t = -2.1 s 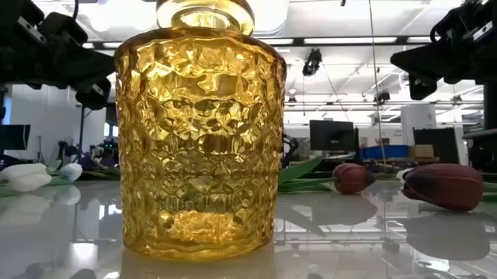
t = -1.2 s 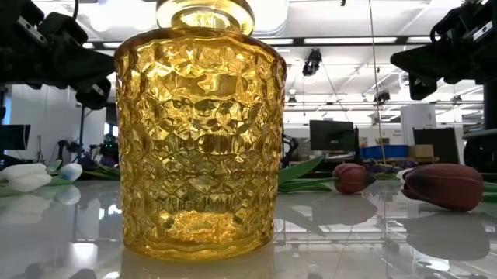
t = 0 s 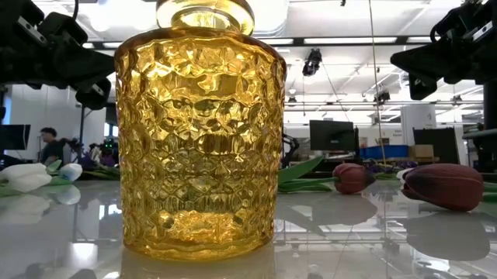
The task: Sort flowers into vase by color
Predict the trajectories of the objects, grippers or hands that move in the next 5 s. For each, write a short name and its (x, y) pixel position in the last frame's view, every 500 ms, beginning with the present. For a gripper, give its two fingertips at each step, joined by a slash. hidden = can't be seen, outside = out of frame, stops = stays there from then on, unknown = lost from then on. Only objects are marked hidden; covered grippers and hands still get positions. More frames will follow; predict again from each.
white tulip: (441, 177) (441, 177) (441, 177) (441, 177) (441, 177) (440, 177) (415, 170) (328, 80) hidden hidden hidden
robot's right gripper: (393, 66)/(393, 67) (392, 52)/(392, 53) outside (387, 97)/(387, 97) (467, 134)/(467, 135) (429, 160)/(438, 158) (434, 181)/(436, 180) (289, 46)/(289, 47) outside outside outside

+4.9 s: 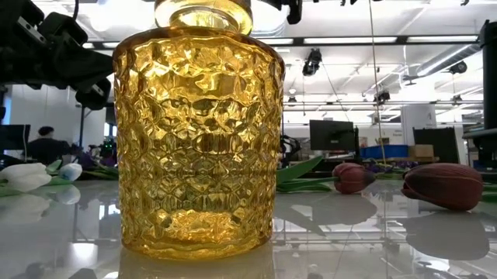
white tulip: (299, 178) (299, 178) (299, 178) (299, 178) (299, 178) (299, 178) (306, 178) (339, 176) (337, 176) (336, 177) (323, 141)
robot's right gripper: outside (252, 13)/(252, 13) (256, 40)/(261, 47) (307, 89)/(311, 91) (316, 145)/(322, 145) (313, 180)/(318, 179) (351, 187)/(351, 187) (444, 163)/(445, 163) (351, 167)/(357, 168) (320, 179)/(326, 178) (317, 175)/(318, 175)

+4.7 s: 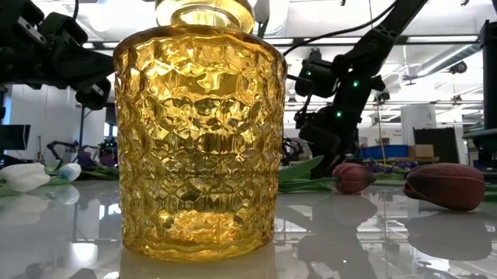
white tulip: (335, 177) (314, 118) (293, 59) (273, 14) (263, 25) (258, 37) hidden hidden hidden hidden hidden
robot's right gripper: (315, 176)/(320, 175) (318, 157)/(318, 157) (290, 47)/(290, 47) (274, 12)/(274, 12) (263, 8)/(263, 9) (254, 16)/(254, 16) (248, 22)/(250, 24) (252, 15)/(256, 23) (273, 22)/(276, 31) (308, 13)/(306, 24) (335, 34)/(324, 48)

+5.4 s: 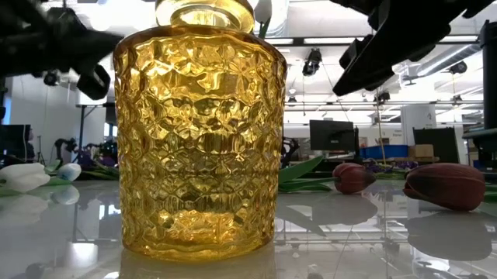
white tulip: (11, 181) (11, 181) (11, 181) (11, 181) (11, 181) (17, 181) hidden hidden (314, 19) (304, 15) (294, 11)
robot's left gripper: (123, 39)/(123, 39) outside (130, 27)/(130, 27) outside outside outside (175, 44)/(175, 44) outside outside outside outside
robot's right gripper: (354, 75)/(341, 88) (352, 49)/(340, 66) (359, 47)/(349, 60) (373, 75)/(361, 83) (388, 88)/(375, 95) (406, 79)/(390, 88) (390, 45)/(378, 54) outside outside outside outside

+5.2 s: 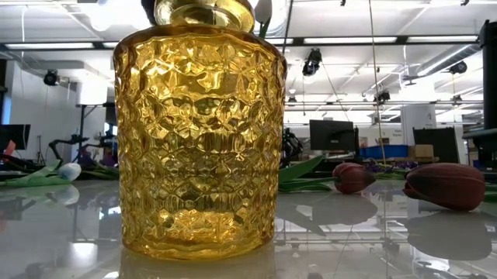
white tulip: (290, 9) (283, 11) (280, 13) (278, 16) (271, 33) (263, 55) (261, 62) stops
robot's left gripper: (215, 29)/(218, 16) (209, 43)/(212, 31) (210, 42)/(213, 30) (209, 42)/(213, 30) (193, 42)/(195, 30) (82, 80)/(87, 75) (22, 127)/(40, 133) (51, 153)/(67, 162) (32, 178)/(46, 190) (54, 185)/(63, 191) (120, 141)/(120, 141)
robot's right gripper: outside outside (275, 13)/(275, 13) (277, 8)/(277, 8) (269, 27)/(269, 28) (265, 42)/(267, 46) (294, 22)/(297, 35) outside/(310, 8) outside/(318, 17) (320, 1)/(318, 19) outside/(322, 10)

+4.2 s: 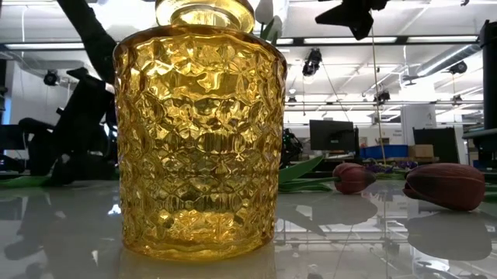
bluish-white tulip: (36, 179) hidden hidden hidden hidden (278, 6) (291, 9) (286, 10) (278, 11) (269, 12) (263, 22)
robot's left gripper: (32, 190)/(46, 201) (75, 182)/(76, 183) (156, 86)/(156, 86) outside outside outside outside (208, 35)/(221, 28) (208, 45)/(221, 37) stops
robot's right gripper: outside/(319, 19) (320, 1)/(319, 19) outside outside outside outside outside outside outside outside (267, 4)/(267, 4)

